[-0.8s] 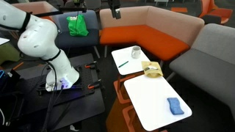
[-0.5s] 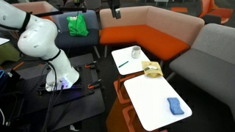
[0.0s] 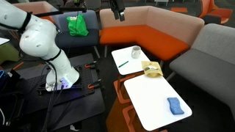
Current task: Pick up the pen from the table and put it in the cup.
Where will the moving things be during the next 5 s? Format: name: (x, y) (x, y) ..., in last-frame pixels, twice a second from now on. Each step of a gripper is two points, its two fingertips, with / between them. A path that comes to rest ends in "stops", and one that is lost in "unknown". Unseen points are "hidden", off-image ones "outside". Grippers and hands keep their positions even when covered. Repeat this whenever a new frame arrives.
green pen: (123, 64) (123, 64) (123, 64) (123, 64) (123, 64) (123, 64) (123, 64) (123, 64) (124, 63) (125, 61) (126, 59)
gripper: (123, 20)/(118, 19) (130, 37)/(123, 33) (129, 46)/(121, 42) (128, 46)/(121, 42) (125, 53)/(117, 49) (130, 60)/(123, 56) (130, 63)/(124, 59) (129, 64)/(126, 61) (128, 61)/(127, 61) (130, 57)/(130, 57) (129, 54)/(128, 54)

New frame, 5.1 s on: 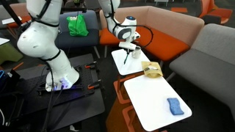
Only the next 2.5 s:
green pen: (126, 59) (129, 53) (132, 50) (135, 45) (137, 44) (138, 45)
gripper: (129, 53)/(128, 53) (131, 48)/(130, 47) (134, 44)/(133, 44) (136, 39)/(135, 39) (137, 37)/(136, 37) (138, 38)/(137, 38)

